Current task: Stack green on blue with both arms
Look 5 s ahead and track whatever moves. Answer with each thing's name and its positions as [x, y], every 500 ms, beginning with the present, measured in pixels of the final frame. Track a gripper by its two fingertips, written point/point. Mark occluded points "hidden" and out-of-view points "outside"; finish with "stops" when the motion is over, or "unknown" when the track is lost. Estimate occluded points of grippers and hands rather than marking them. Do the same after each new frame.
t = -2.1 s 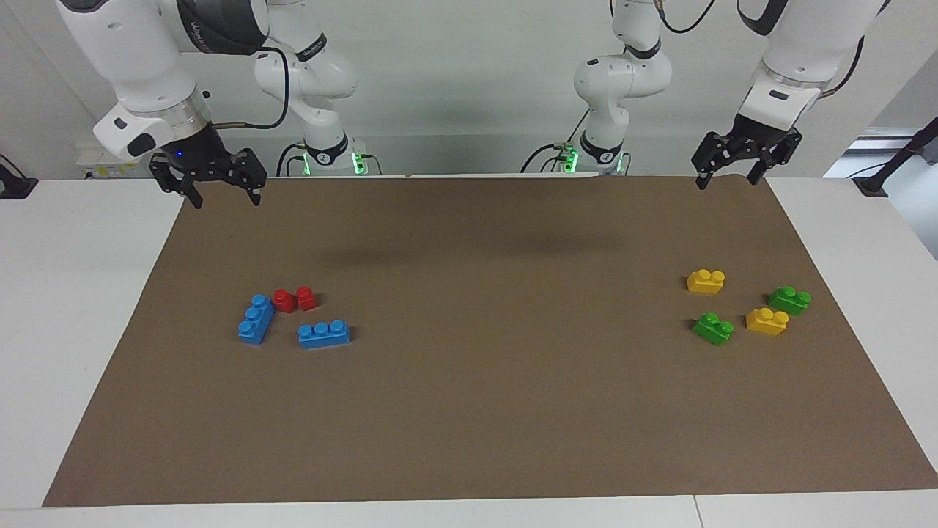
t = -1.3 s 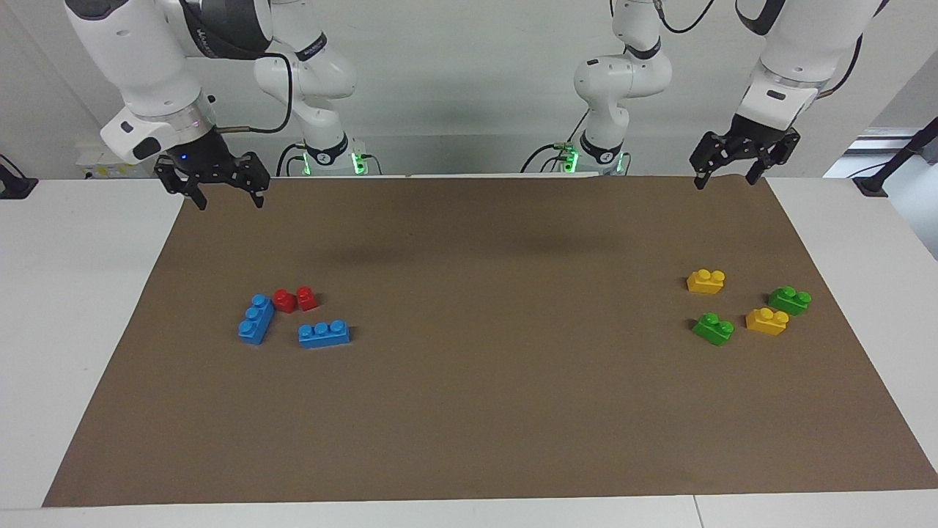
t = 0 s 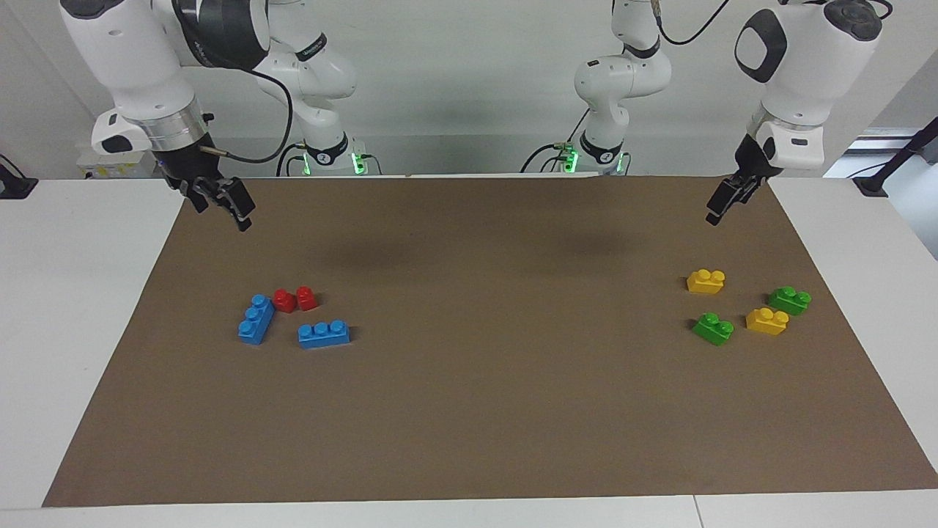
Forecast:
robot's left gripper: [715, 221]/[742, 201] [724, 249]/[743, 225] [728, 282]/[744, 255] [724, 308]/[736, 279] [728, 337]/[738, 306] [726, 347]/[734, 316] [716, 348]/[724, 317] [716, 348]/[723, 317] [717, 349]/[724, 318] [721, 342]/[724, 330] [724, 344]/[727, 332]
robot's right gripper: [205, 210]/[244, 228] [253, 233]/[256, 269] [277, 272]/[272, 313] [296, 295]/[292, 336] [299, 303]/[300, 343] [303, 313]/[303, 351] [308, 314]/[309, 351] [304, 319]/[303, 355] [307, 322]/[305, 355] [311, 330]/[309, 354] [312, 336]/[312, 349]

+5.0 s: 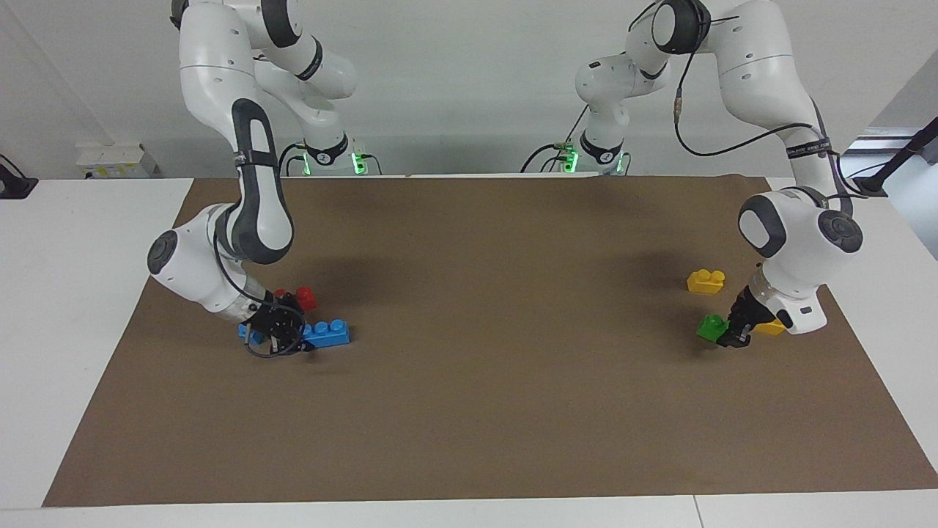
long blue brick: [324, 334] [341, 331] [388, 312] [438, 300] [463, 297] [481, 296] [492, 295] stops
green brick: [715, 329] [720, 301] [686, 289] [636, 282] [594, 276] [554, 270] [523, 266] [507, 269] [499, 275] stops
robot's left gripper: [725, 344]/[727, 332] [735, 316]/[737, 304] [697, 306]/[697, 293] [649, 294]/[645, 280] [597, 284]/[592, 271] [551, 279]/[546, 267] [535, 276]/[530, 264] [518, 279]/[514, 268] [513, 288]/[509, 276] stops
robot's right gripper: [312, 336]/[312, 349] [323, 335]/[323, 348] [375, 313]/[377, 326] [423, 299]/[424, 313] [464, 296]/[463, 309] [478, 291]/[477, 303] stops

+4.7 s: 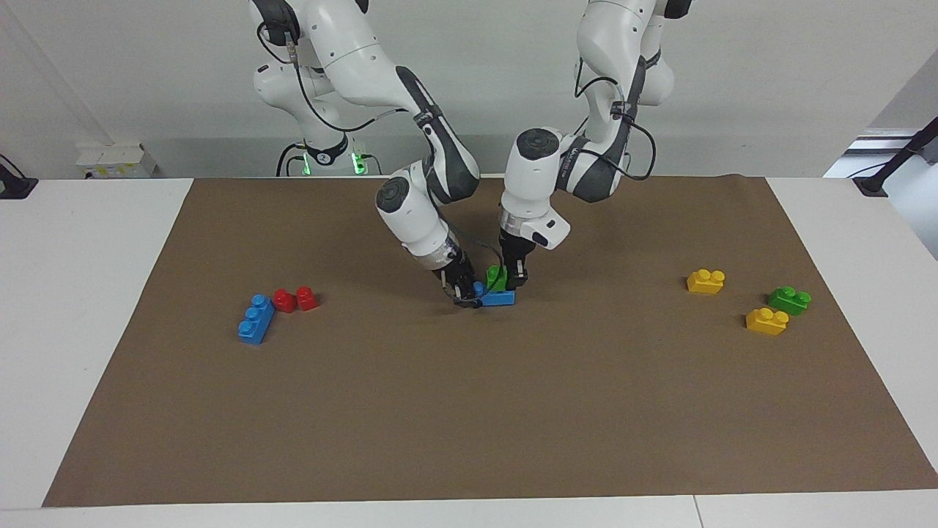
robot's left gripper: [510, 291]/[508, 280] [509, 292]/[507, 281] [508, 295]/[504, 270] [532, 286]/[524, 258] [569, 281]/[560, 251] [609, 280]/[600, 249] [669, 270]/[663, 238] [705, 261]/[709, 230] [702, 254]/[729, 230] [699, 236]/[740, 222] [699, 205]/[745, 196]
robot's right gripper: [479, 295]/[480, 307] [479, 295]/[480, 306] [479, 295]/[480, 306] [477, 291]/[478, 310] [462, 290]/[460, 320] [416, 287]/[416, 321] [344, 265]/[365, 289] [283, 233]/[322, 240] [233, 219]/[282, 217] [219, 210]/[271, 209] [215, 211]/[267, 211]

